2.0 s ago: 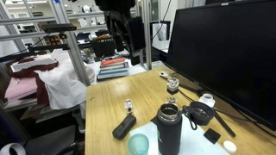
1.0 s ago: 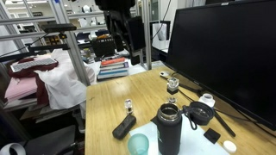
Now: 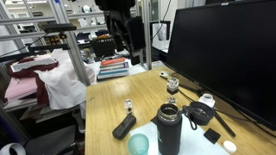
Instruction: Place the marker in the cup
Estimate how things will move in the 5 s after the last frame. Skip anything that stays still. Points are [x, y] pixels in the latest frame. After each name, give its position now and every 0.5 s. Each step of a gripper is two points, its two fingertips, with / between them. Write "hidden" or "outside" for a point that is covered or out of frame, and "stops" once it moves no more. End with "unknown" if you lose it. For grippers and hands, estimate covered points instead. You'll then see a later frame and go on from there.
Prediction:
black two-finger gripper: [136, 63]/[120, 50] [146, 72]/[131, 57] [155, 81]/[141, 63] [172, 98]/[156, 76] [201, 130]/[182, 99] [210, 149]/[190, 123] [212, 153]/[192, 135] [210, 153]/[191, 140] [208, 153]/[189, 146] [207, 153]/[188, 148] [205, 153]/[186, 150]

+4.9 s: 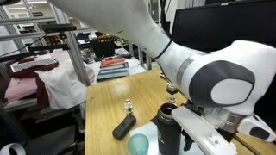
white marker with black tip: hidden hidden hidden hidden hidden hidden hidden hidden hidden [88, 139] [119, 141]
black two-finger gripper: [205, 153]/[186, 150] outside outside outside outside outside outside [140, 153]/[139, 153] [115, 153]/[115, 153] [93, 143]/[93, 138] [125, 142]/[119, 140]

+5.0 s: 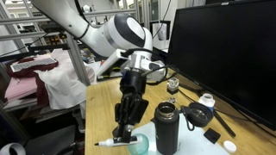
white marker with black tip: [119, 141] [138, 144] [134, 141] [128, 138] [128, 140] [128, 144] [129, 148] [130, 152] stops
black water bottle with flip lid: [170, 127] [170, 127] [170, 127] [170, 127] [170, 127] [172, 128] [174, 128] [177, 128] [174, 127] stops
black two-finger gripper: [125, 142]/[119, 140] [144, 144]/[137, 143] [139, 141]/[132, 140] [133, 139]/[126, 138] [132, 141]/[124, 140] [138, 138]/[126, 137] [145, 133]/[129, 134] [153, 129]/[131, 131] [152, 123]/[132, 123] [150, 114]/[129, 112] [147, 106]/[129, 101]

